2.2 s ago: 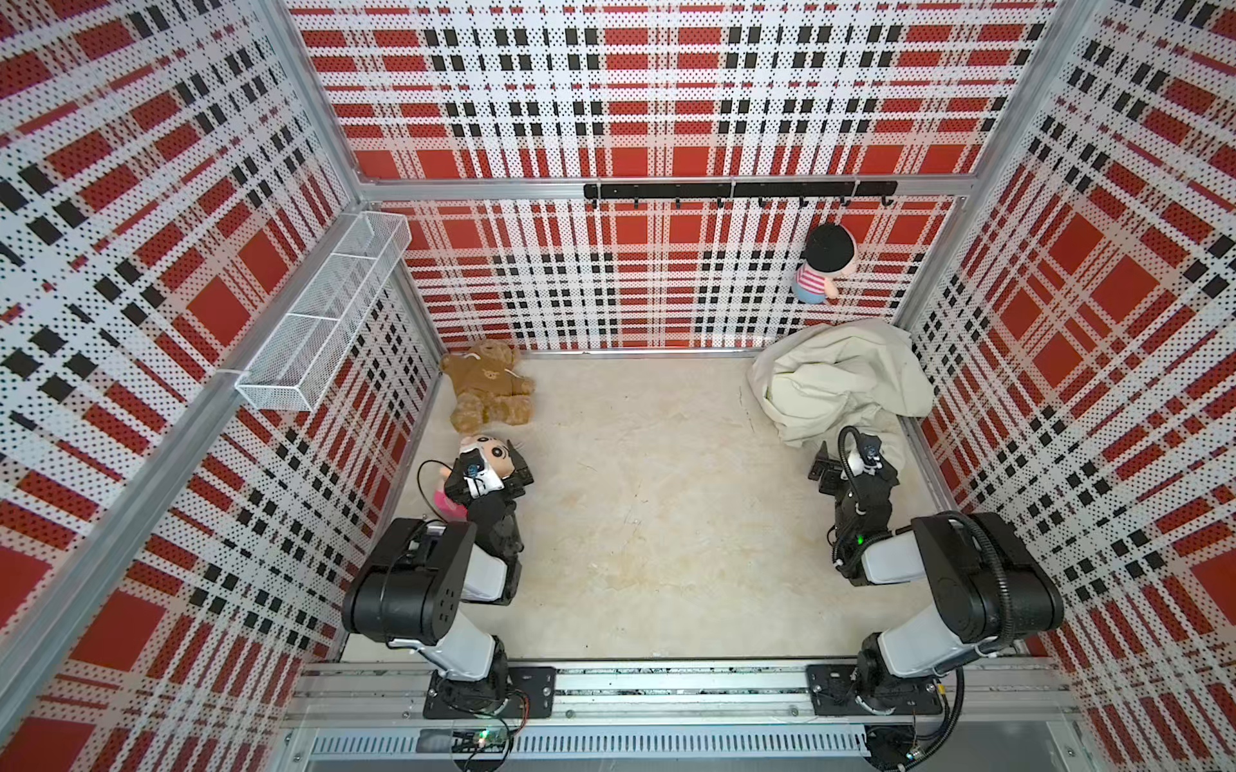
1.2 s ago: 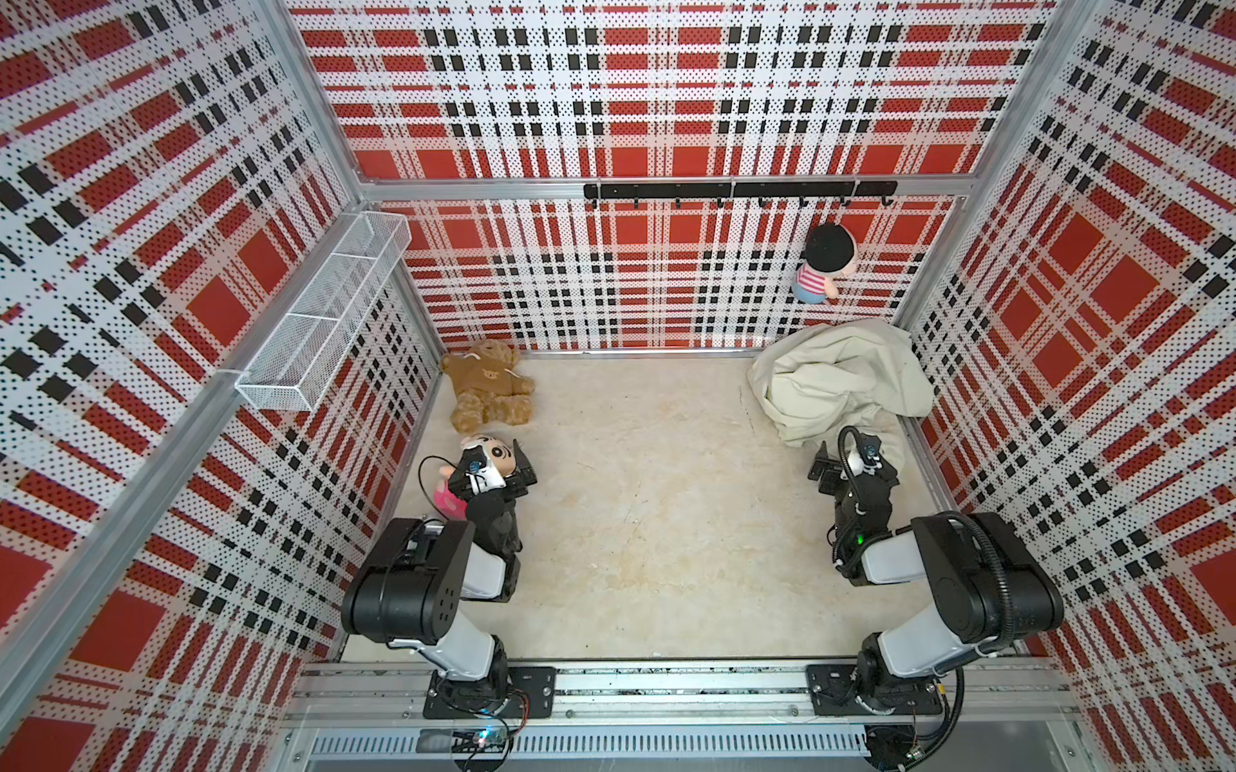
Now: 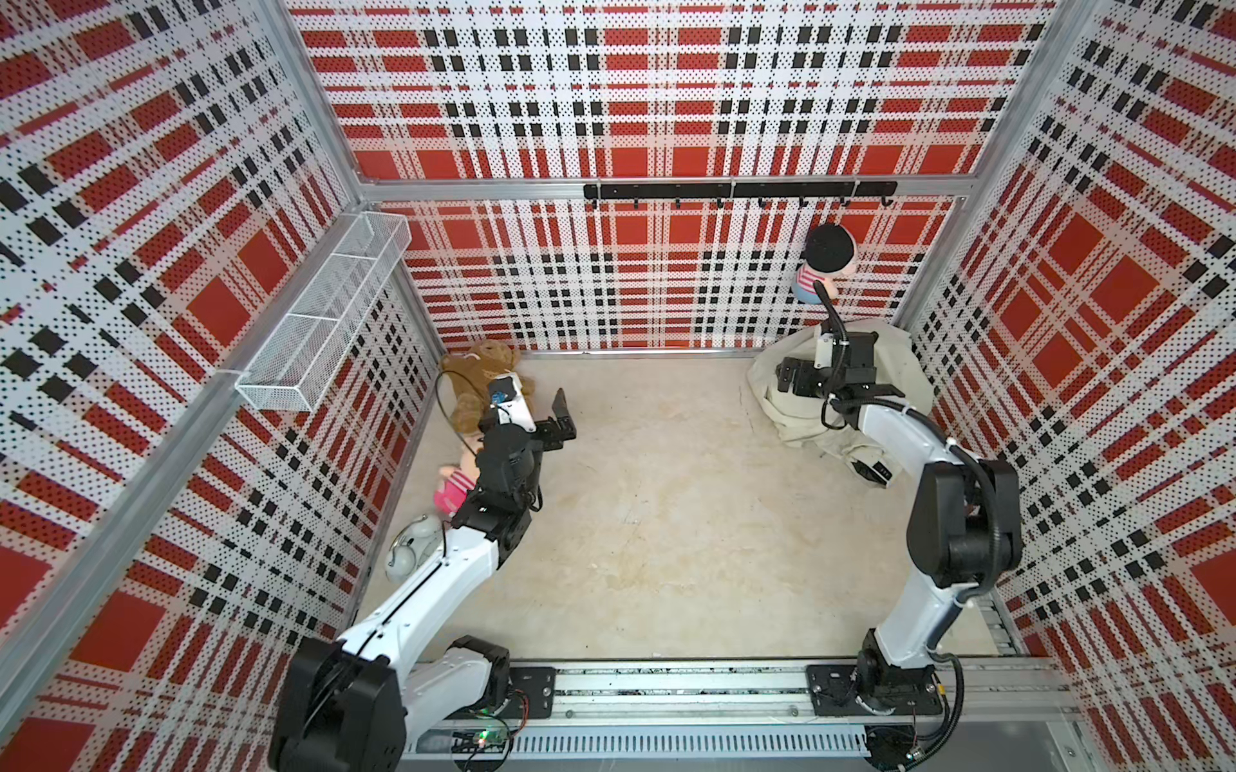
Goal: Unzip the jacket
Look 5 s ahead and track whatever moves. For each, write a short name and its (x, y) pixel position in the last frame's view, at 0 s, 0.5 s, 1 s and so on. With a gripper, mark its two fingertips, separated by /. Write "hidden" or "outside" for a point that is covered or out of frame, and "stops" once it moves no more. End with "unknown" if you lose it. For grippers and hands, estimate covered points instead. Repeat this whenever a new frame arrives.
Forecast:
cream jacket with black zipper: (840, 382) (840, 383) (840, 385) (824, 387) (732, 399) (698, 415) (698, 418) (701, 415) (673, 441) (665, 427) (661, 408)
robot's left gripper: (508, 400)/(560, 391) (584, 421)/(632, 432) (618, 434)/(659, 450) (631, 450)/(674, 480) (636, 436)/(682, 472) (610, 402)/(659, 432) (623, 403)/(662, 423) (633, 367)/(635, 368) (633, 362)/(635, 363) (624, 304)/(626, 304) (612, 305)/(615, 306)
robot's right gripper: (778, 368)/(820, 373) (780, 399)/(823, 401) (789, 410)/(815, 409) (771, 378)/(775, 378) (721, 338)/(724, 337) (714, 358)/(717, 357) (703, 369)/(706, 369) (720, 323)/(747, 322) (759, 448)/(799, 441) (666, 517)/(704, 487) (652, 462)/(685, 448)

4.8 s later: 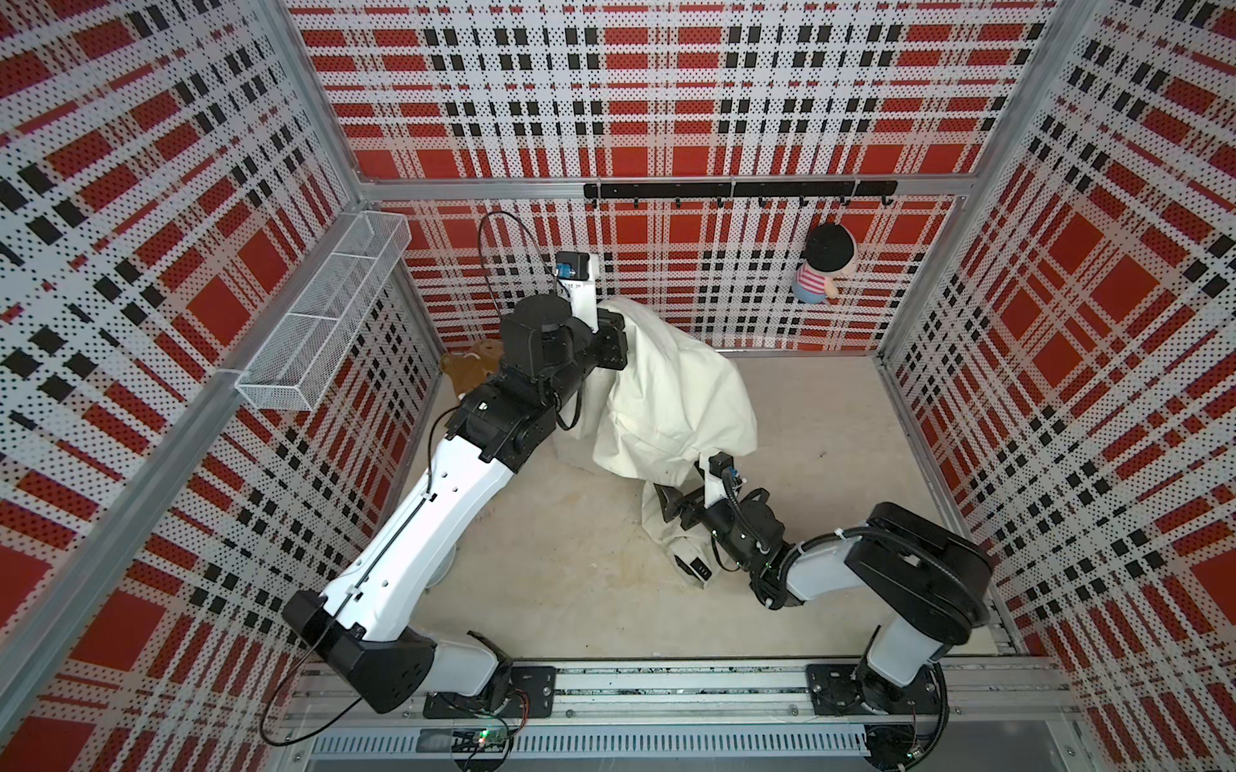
cream jacket with black zipper: (664, 409) (655, 405) (647, 403) (691, 388) (747, 417) (708, 494) stops
robot's left gripper: (617, 306)/(619, 306) (608, 304)/(611, 304) (577, 303)/(579, 303) (562, 314)/(564, 314) (542, 250)/(544, 250) (598, 437)/(599, 437) (576, 397)/(597, 399) (546, 360)/(595, 367) (551, 427)/(599, 422) (581, 461)/(610, 456) (564, 434)/(570, 432)
robot's right gripper: (655, 477)/(693, 458) (641, 462)/(667, 449) (688, 449)/(689, 449) (836, 377)/(838, 377) (981, 319)/(984, 319) (827, 411)/(828, 410) (828, 426)/(837, 424) (828, 404)/(867, 404) (814, 435)/(861, 436) (857, 444)/(866, 443) (825, 451)/(834, 446)

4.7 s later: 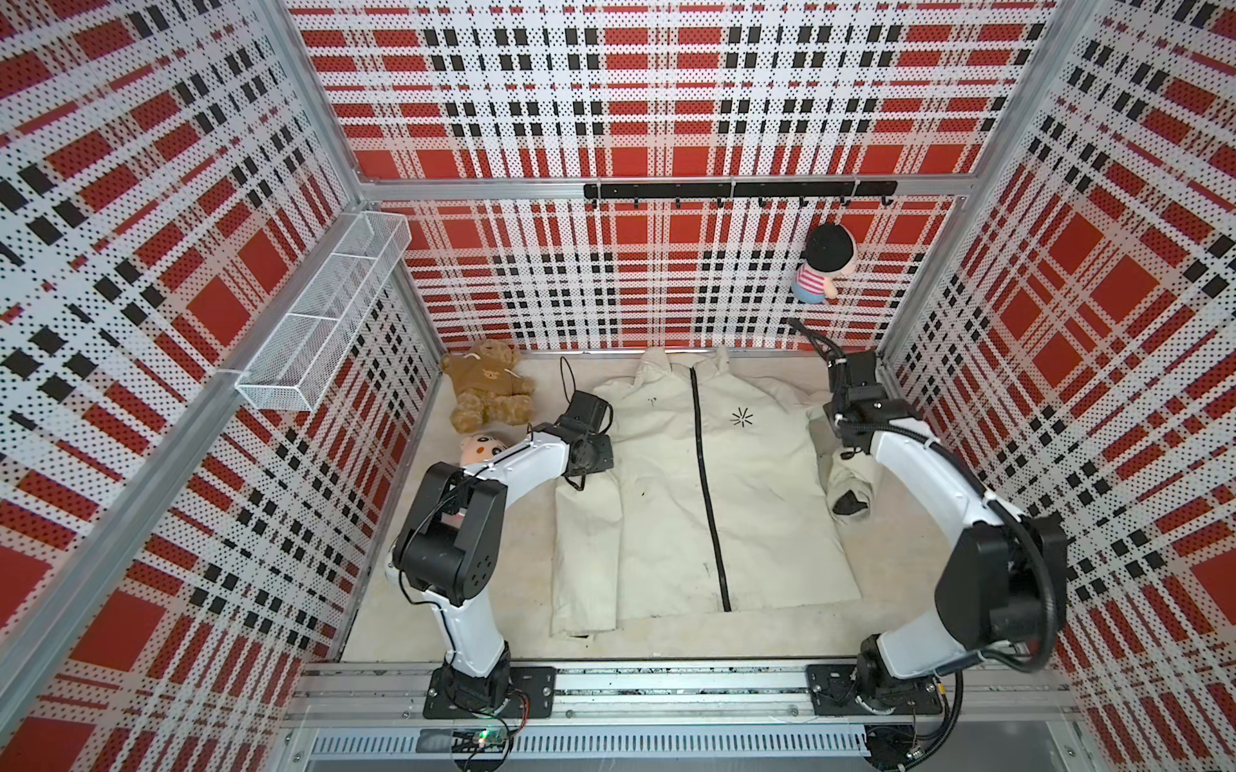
robot's left gripper: (590, 460)/(598, 459) (527, 413)/(557, 404) (563, 408)/(602, 400) (586, 428)/(622, 420) (583, 424)/(615, 414) (572, 423)/(607, 413) (569, 423)/(608, 414) (593, 417)/(630, 408) stops
robot's right gripper: (865, 406)/(867, 405) (791, 480)/(832, 463) (849, 473)/(895, 489) (828, 498)/(866, 504) (895, 453)/(897, 452) (813, 489)/(833, 471) (864, 425)/(913, 443) (829, 507)/(868, 529) (846, 479)/(896, 492) (842, 498)/(879, 502) (855, 505)/(870, 505)

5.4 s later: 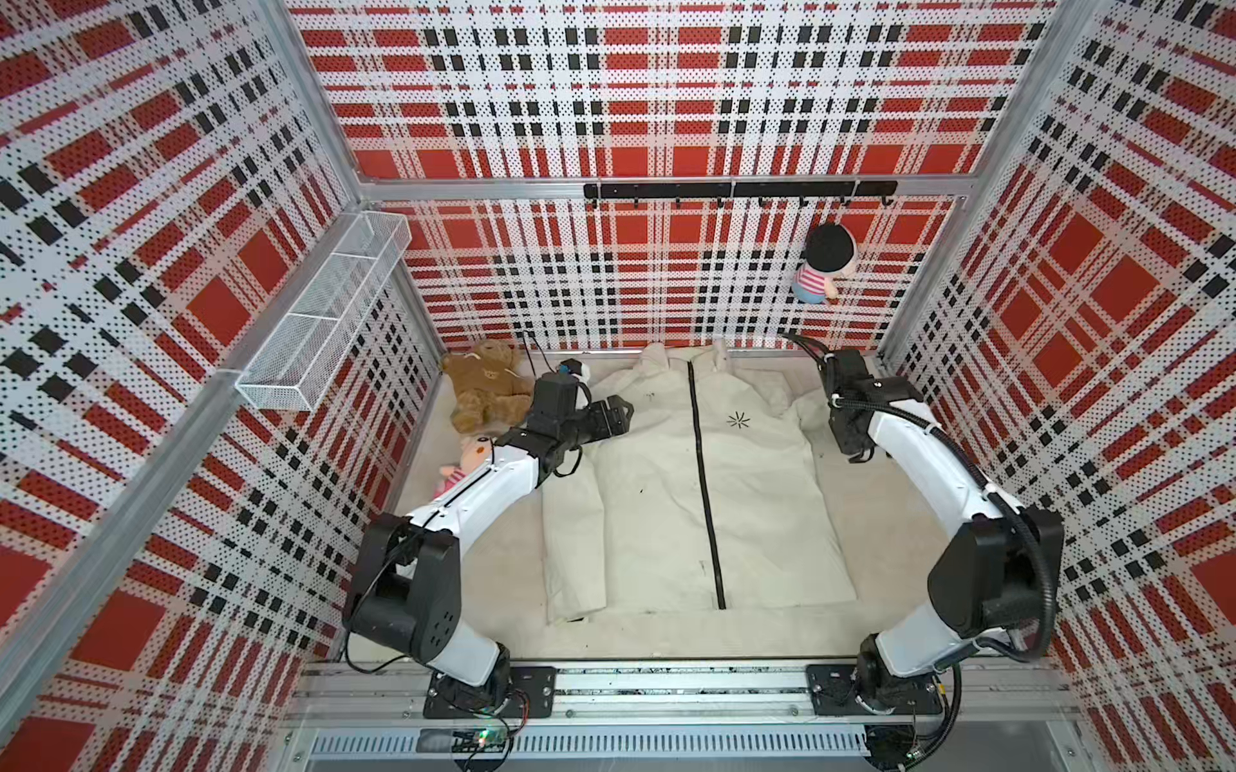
robot's left gripper: (596, 418)/(631, 409) (573, 406)/(604, 391) (570, 406)/(600, 391) (569, 409)/(599, 393) (570, 412)/(599, 396) (569, 418)/(595, 400) (565, 424)/(594, 406) (581, 452)/(624, 438) (572, 514)/(618, 501) (565, 532)/(605, 518) (570, 539)/(615, 529)
robot's right gripper: (877, 434)/(879, 433) (946, 485)/(947, 483) (911, 516)/(937, 488) (903, 419)/(906, 418) (922, 523)/(923, 524) (925, 570)/(926, 571) (974, 538)/(975, 540) (862, 415)/(884, 424) (750, 477)/(781, 480) (733, 485)/(760, 485) (721, 491)/(748, 488)

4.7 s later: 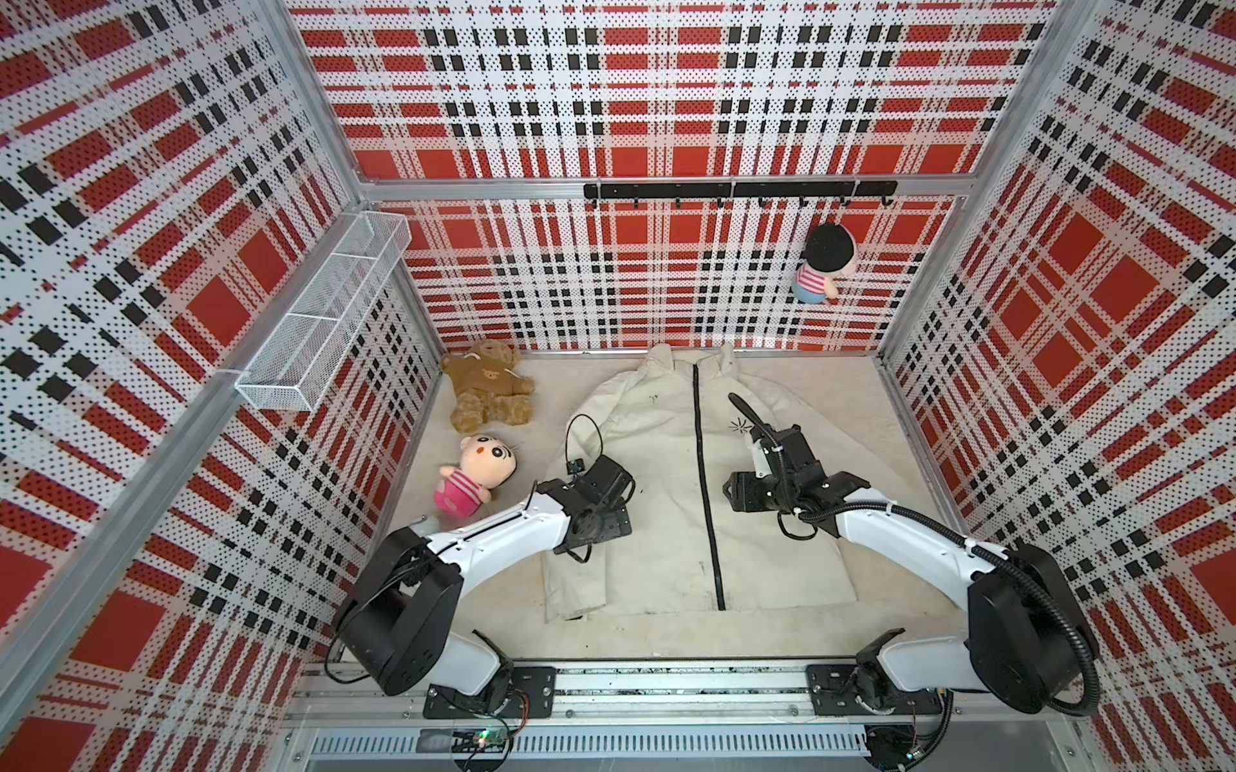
cream jacket with black zipper: (711, 490) (711, 490) (711, 490) (711, 490) (711, 486) (719, 495) (726, 502) stops
robot's left gripper: (570, 536)/(617, 523) (573, 546)/(613, 538) (578, 548)/(602, 543) (582, 536)/(583, 536) (522, 495)/(523, 494) (505, 519)/(516, 511) (430, 481)/(468, 456) (570, 508)/(594, 500) (566, 556)/(588, 543) (456, 534)/(474, 506) (487, 493)/(511, 470)
robot's right gripper: (724, 490)/(751, 488) (723, 489)/(747, 488) (726, 495)/(747, 494) (723, 534)/(758, 535) (713, 539)/(730, 537) (731, 545)/(737, 545) (748, 561)/(763, 562) (735, 546)/(765, 545) (731, 535)/(761, 533) (736, 533)/(767, 532) (718, 506)/(748, 506)

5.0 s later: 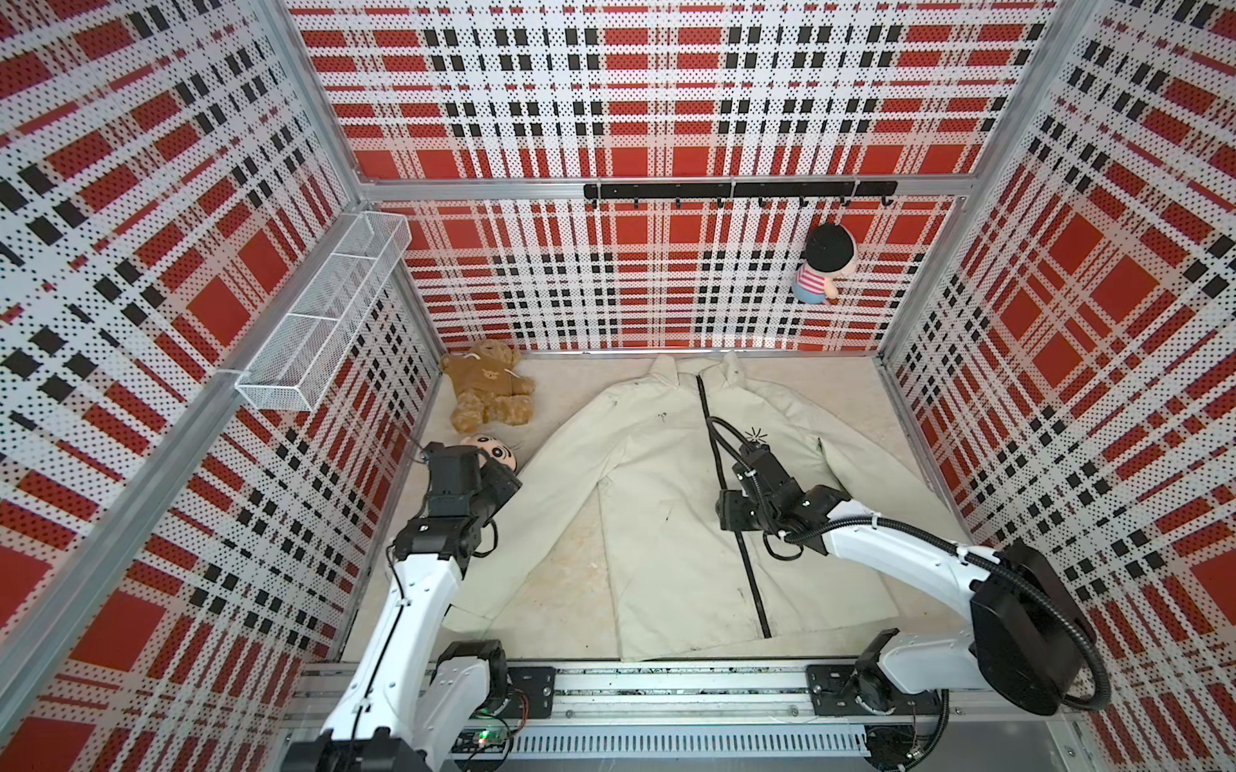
cream jacket with black zipper: (724, 510) (724, 510) (696, 508) stops
robot's left gripper: (487, 493)/(511, 470) (588, 447)/(608, 435) (590, 442)/(598, 436) (562, 399)/(577, 389) (587, 408)/(598, 402) (598, 417)/(613, 411) (557, 412)/(572, 405) (531, 434)/(548, 425) (559, 428)/(574, 421) (562, 431)/(576, 424) (563, 438)/(576, 431)
robot's right gripper: (718, 506)/(748, 506) (713, 487)/(737, 486) (668, 512)/(689, 511) (738, 403)/(761, 404) (785, 448)/(805, 449) (824, 450)/(844, 453) (801, 417)/(824, 418) (762, 439)/(785, 439) (754, 446)/(777, 447) (679, 475)/(702, 474) (707, 483)/(716, 481)

